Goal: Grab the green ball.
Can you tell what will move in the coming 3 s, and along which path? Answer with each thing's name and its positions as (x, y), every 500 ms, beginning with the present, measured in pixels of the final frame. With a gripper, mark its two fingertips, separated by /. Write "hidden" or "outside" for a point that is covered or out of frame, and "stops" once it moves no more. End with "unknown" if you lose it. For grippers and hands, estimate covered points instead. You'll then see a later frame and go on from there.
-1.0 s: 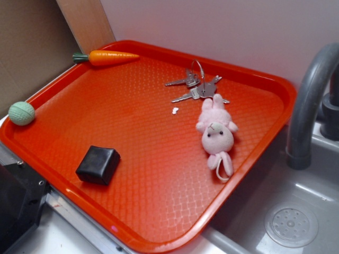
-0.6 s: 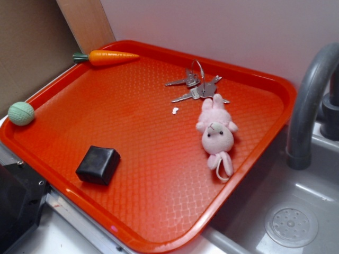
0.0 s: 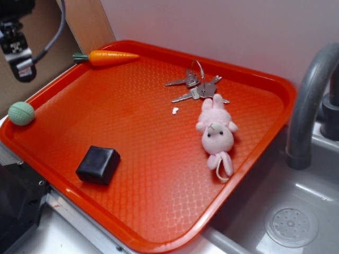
robot's right gripper: (17, 54)/(30, 73) (19, 80)/(22, 100) (19, 79)/(22, 100) (22, 84)/(27, 107) (20, 96)/(26, 115) (23, 101)/(28, 115) (10, 86)/(11, 96)

